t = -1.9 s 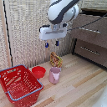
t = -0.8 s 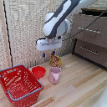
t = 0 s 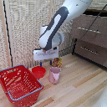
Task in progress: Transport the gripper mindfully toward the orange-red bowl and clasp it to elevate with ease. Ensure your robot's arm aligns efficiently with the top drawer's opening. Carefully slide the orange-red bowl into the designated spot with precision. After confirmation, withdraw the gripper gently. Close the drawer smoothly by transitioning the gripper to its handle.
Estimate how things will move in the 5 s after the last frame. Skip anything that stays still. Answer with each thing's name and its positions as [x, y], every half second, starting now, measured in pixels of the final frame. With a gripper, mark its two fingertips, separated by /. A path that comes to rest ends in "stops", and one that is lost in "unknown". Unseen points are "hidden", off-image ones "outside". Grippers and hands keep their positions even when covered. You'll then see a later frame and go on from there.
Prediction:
orange-red bowl: [39, 72] [39, 72] [39, 72] [39, 72] [40, 72] [40, 68] [41, 58] [43, 47] [45, 36] [51, 25] [57, 14]
gripper: [51, 64]/[42, 65] [52, 69]/[43, 70] [51, 70]/[42, 72] [49, 71]/[45, 71] [47, 70]/[47, 71] [47, 65]/[47, 65] [47, 55]/[47, 55] [50, 46]/[50, 46] [53, 32]/[52, 33] [58, 18]/[57, 18] [65, 6]/[65, 6]

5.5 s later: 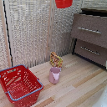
orange-red bowl: [64, 4] [74, 1] [84, 1] [93, 4] [96, 7] hidden hidden hidden hidden hidden hidden
gripper: outside outside outside outside outside [105, 5]/[105, 5] outside/[99, 2] outside outside/[96, 1] [103, 4]/[90, 6] [100, 5]/[88, 9]

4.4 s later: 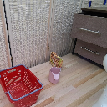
gripper: [105, 3]/[91, 5] [100, 6]/[88, 9] [100, 5]/[87, 11] [97, 8]/[85, 15] [90, 14]/[79, 21] [88, 15]/[78, 24] [88, 18]/[80, 27] [88, 23]/[82, 33] [90, 25]/[85, 35] [90, 29]/[87, 35] [92, 28]/[91, 30]

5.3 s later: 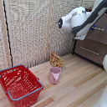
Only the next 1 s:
brown drawer with metal handle: [94, 26] [97, 26] [98, 25]
gripper: [94, 27]/[94, 28] [97, 26]/[97, 28] [99, 26]/[99, 27]

